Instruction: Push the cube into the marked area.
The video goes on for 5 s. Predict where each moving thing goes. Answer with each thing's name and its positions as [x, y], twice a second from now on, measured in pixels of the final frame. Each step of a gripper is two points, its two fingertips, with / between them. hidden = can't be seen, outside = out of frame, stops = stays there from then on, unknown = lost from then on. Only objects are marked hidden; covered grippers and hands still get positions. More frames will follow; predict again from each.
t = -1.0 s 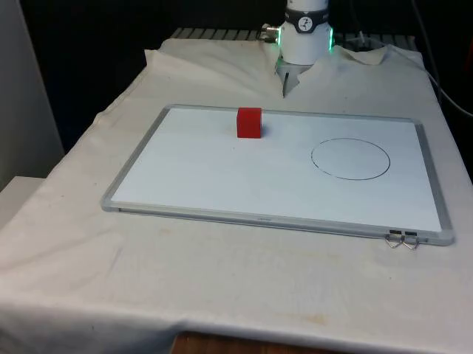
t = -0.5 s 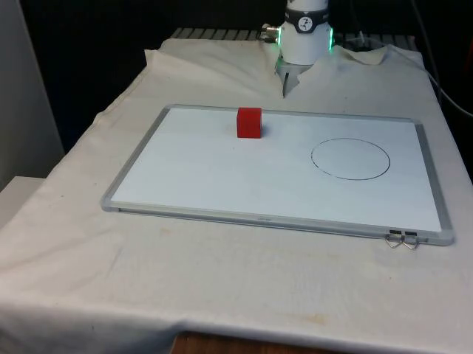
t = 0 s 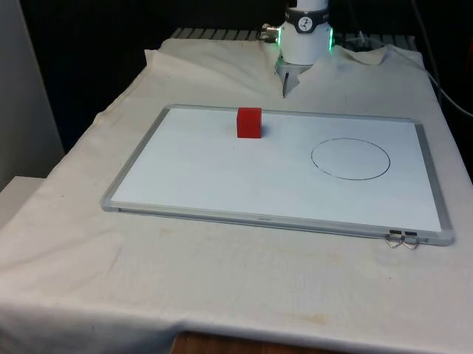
red cube: [249, 122] [249, 122] [249, 122] [249, 122] [249, 122] [249, 122] [249, 122] [249, 122] [255, 124] [261, 125] [267, 127]
black gripper: [290, 6]/[295, 6] [270, 22]/[275, 22] [251, 40]/[256, 40] [236, 58]/[241, 58] [228, 77]/[232, 77] [225, 97]/[228, 97] [228, 108]/[232, 108] [231, 119]/[235, 119] [236, 122]/[240, 122] [241, 125]/[245, 125] [247, 127]/[250, 127]

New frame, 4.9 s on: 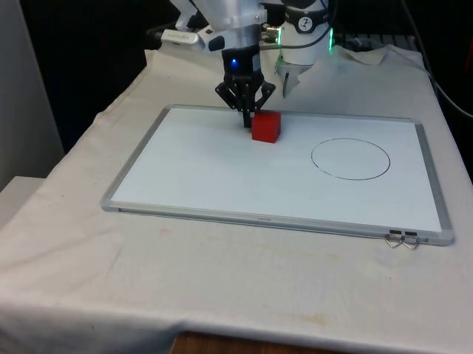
red cube: [266, 127] [270, 128] [274, 128] [293, 133] [313, 137] [333, 140] [350, 145] [357, 147] stops
black gripper: [246, 127]/[250, 127] [249, 128]/[253, 128] [253, 128]/[257, 128] [273, 132]/[278, 132] [294, 135]/[298, 135] [314, 138]/[318, 138] [328, 141]/[332, 141] [326, 142]/[331, 142] [315, 141]/[319, 141] [310, 131]/[314, 131] [307, 120]/[312, 120]

